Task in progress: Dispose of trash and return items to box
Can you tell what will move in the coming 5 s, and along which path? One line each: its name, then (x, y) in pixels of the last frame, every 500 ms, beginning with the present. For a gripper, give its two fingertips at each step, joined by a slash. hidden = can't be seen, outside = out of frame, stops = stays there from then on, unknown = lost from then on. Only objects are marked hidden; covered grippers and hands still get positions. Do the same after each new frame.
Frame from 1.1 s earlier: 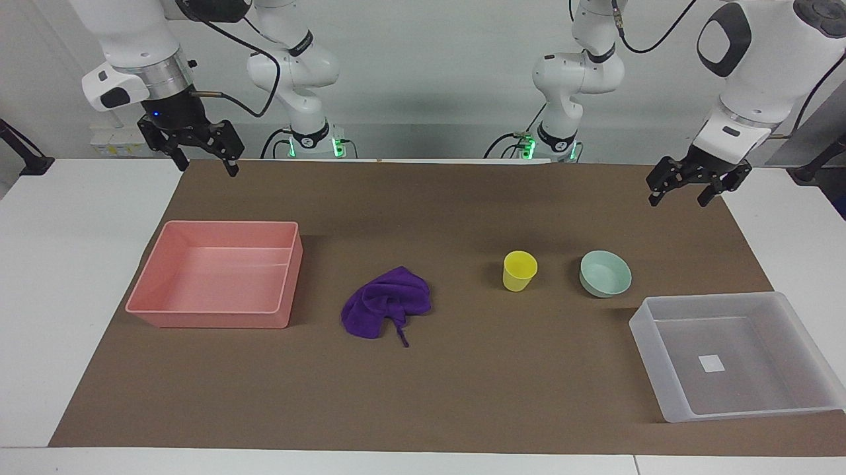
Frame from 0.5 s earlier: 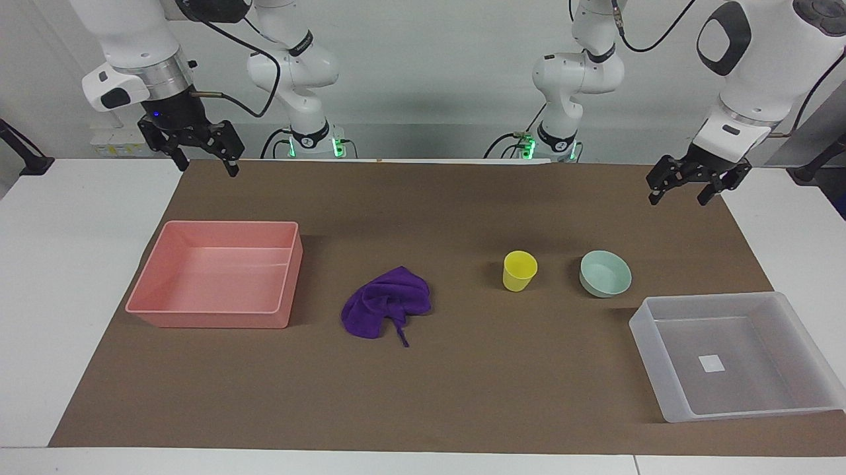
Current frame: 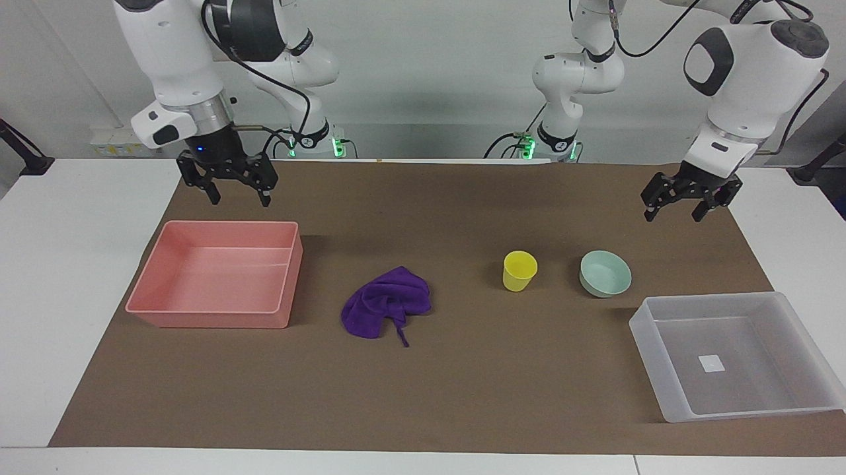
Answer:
purple cloth: (386, 302) (386, 302) (386, 302) (386, 302) (386, 303) (389, 302) (367, 289) (326, 269) (260, 256) (241, 268) (244, 279)
pale green bowl: (605, 273) (605, 273) (605, 273) (603, 273) (608, 267) (662, 275) (708, 322) (720, 366) (709, 368) stops
robot's left gripper: (651, 218)/(695, 217) (627, 251)/(666, 250) (608, 274)/(644, 273) (611, 282)/(628, 282) (630, 270)/(631, 270) (688, 271)/(689, 271) (749, 325)/(751, 325) (746, 363)/(747, 363) (729, 365)/(732, 364) (714, 357)/(749, 351) (636, 301)/(679, 301)
robot's right gripper: (215, 199)/(262, 201) (291, 259)/(335, 256) (346, 300)/(385, 295) (366, 308)/(403, 302) (373, 305)/(402, 300) (389, 301)/(392, 300) (361, 282)/(365, 282) (316, 256)/(319, 256) (221, 233)/(225, 233) (218, 254)/(222, 254) (230, 271)/(233, 272)

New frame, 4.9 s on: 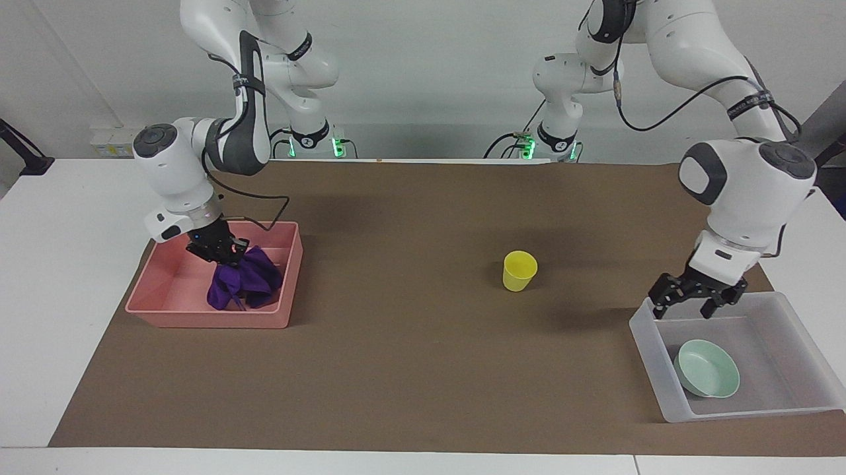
yellow cup: (520, 270) (520, 270) (520, 270) (520, 270) (545, 281) (672, 306) (717, 337) (708, 354) stops
robot's left gripper: (660, 315)/(703, 315) (563, 281)/(603, 284) (527, 277)/(558, 280) (526, 276)/(541, 278) (561, 283)/(562, 283) (689, 304)/(690, 304) (736, 336)/(738, 336) (719, 353)/(723, 352) (699, 340)/(736, 337) (674, 259)/(722, 261) (672, 212)/(721, 215)
robot's right gripper: (230, 270)/(233, 270) (222, 272)/(236, 273) (199, 262)/(239, 263) (206, 228)/(251, 230) (179, 172)/(227, 176) (180, 170)/(228, 174) (183, 170)/(231, 174) stops

